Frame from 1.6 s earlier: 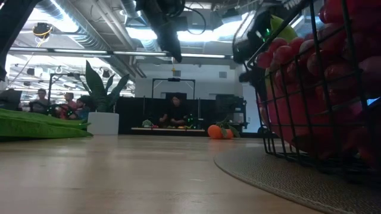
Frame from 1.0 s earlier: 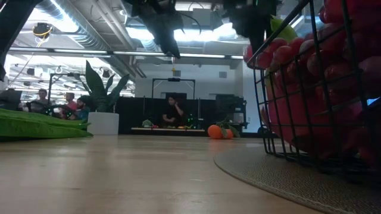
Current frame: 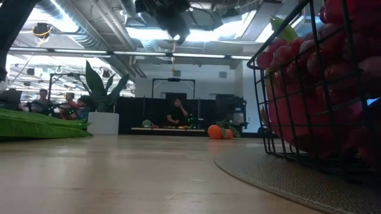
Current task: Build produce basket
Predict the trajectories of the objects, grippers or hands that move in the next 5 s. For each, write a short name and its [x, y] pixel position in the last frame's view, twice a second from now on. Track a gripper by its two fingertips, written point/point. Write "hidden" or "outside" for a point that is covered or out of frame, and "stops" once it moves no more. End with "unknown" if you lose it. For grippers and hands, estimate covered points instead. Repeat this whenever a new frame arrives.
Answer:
robot's left gripper: [190, 32]/[188, 28] [198, 28]/[195, 24] [199, 28]/[196, 24] [199, 29]/[196, 25] [196, 31]/[194, 27] [192, 32]/[191, 28] [187, 42]/[187, 39] [182, 47]/[182, 45] [185, 46]/[185, 43] stops
robot's right gripper: outside outside outside outside outside [323, 24]/[335, 36] [294, 32]/[311, 38] [294, 52]/[313, 54] [298, 82]/[317, 79] [301, 114]/[317, 107] [303, 127]/[316, 120]

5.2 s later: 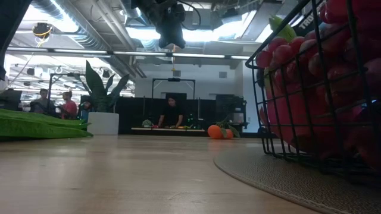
robot's left gripper: [186, 46]/[186, 43] [186, 46]/[186, 43] [186, 46]/[186, 43] [189, 36]/[188, 33] [189, 34]/[188, 31] [196, 22]/[194, 18] [200, 17]/[198, 13] [200, 17]/[198, 13] [196, 21]/[195, 17] [170, 32]/[170, 27] [147, 4]/outside
robot's right gripper: [306, 130]/[318, 123] [312, 128]/[315, 126] [311, 119]/[311, 119] [295, 75]/[295, 75] [323, 25]/[323, 25] outside outside outside outside [328, 35]/[330, 40] [308, 41]/[308, 44]

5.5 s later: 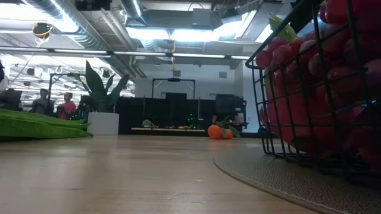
robot's left gripper: [113, 9]/[114, 3] [62, 34]/[67, 30] [44, 47]/[49, 44] outside outside outside outside outside outside outside outside
robot's right gripper: [290, 39]/[290, 42] [262, 27]/[261, 32] [260, 30]/[259, 35] [260, 30]/[259, 35] [264, 23]/[262, 30] stops

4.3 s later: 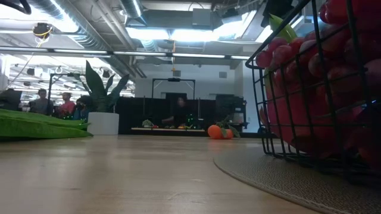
robot's right gripper: [264, 23]/[263, 30] [264, 23]/[263, 30] [264, 23]/[263, 30] [264, 23]/[263, 30] [272, 17]/[270, 25] outside/[287, 7] outside outside outside outside outside

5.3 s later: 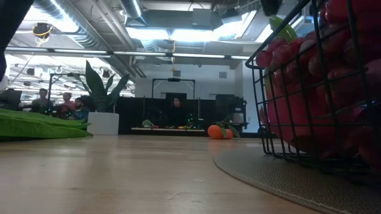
robot's left gripper: outside outside [341, 2]/[341, 2] [332, 28]/[332, 28] [326, 40]/[326, 40] [318, 52]/[322, 45] [289, 34]/[292, 29] [215, 29]/[218, 24] [173, 34]/[176, 32] [152, 42]/[155, 41] [146, 48]/[149, 48]
robot's right gripper: outside outside outside outside outside outside outside outside [249, 52]/[247, 54] [225, 105]/[225, 104] [226, 118]/[226, 116]

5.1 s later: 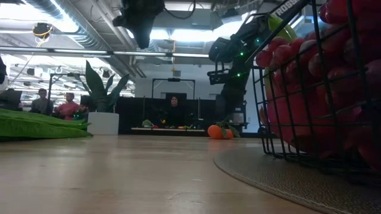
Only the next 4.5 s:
tangerines with leaves: [222, 131] [222, 131] [222, 131] [222, 132] [221, 132] [221, 132] [221, 132] [220, 124] [216, 104] [213, 85]
robot's right gripper: [226, 118]/[227, 116] [227, 120]/[228, 118] [228, 121]/[228, 121] [226, 121]/[226, 121] [226, 122]/[227, 121] [222, 107]/[223, 109] [227, 122]/[228, 122] [227, 122]/[227, 122] [223, 115]/[223, 115] [219, 82]/[219, 82]

